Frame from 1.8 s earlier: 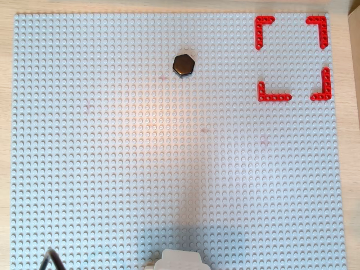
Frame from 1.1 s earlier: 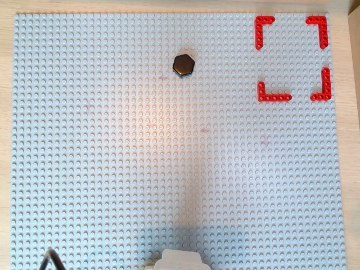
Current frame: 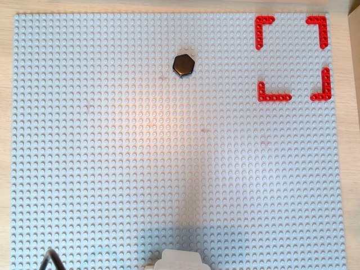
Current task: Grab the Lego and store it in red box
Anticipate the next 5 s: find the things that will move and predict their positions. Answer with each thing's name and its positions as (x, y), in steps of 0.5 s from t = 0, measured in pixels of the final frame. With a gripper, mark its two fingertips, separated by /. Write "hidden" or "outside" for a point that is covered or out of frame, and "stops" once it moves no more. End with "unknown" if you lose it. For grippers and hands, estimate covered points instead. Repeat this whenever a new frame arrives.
white robot gripper: outside outside outside (176, 188)/(188, 188) (156, 136)/(172, 136) (135, 84)/(156, 83) (149, 77)/(174, 75) (164, 70)/(191, 67) (163, 71)/(194, 69) (163, 72)/(197, 70) (166, 67)/(200, 61)

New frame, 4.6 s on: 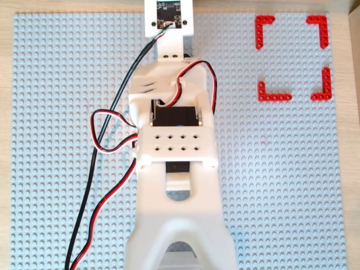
black hexagonal piece: (183, 66) hidden hidden hidden hidden (292, 44) (297, 48) (305, 53) (307, 57) hidden hidden
white robot gripper: (163, 72)/(198, 70) (167, 67)/(199, 62) (171, 67)/(197, 66) (180, 66)/(204, 65) (222, 56)/(246, 60) (263, 46)/(288, 55) (285, 46)/(309, 56) (294, 52)/(316, 61) (296, 55)/(318, 64) (288, 63)/(317, 74) (277, 77)/(305, 87)

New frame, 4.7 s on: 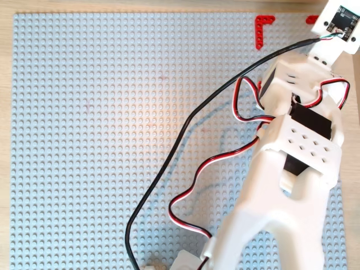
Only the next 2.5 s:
white robot gripper: (284, 67)/(317, 78) (272, 84)/(297, 94) (259, 100)/(276, 109) (252, 110)/(264, 118) outside outside

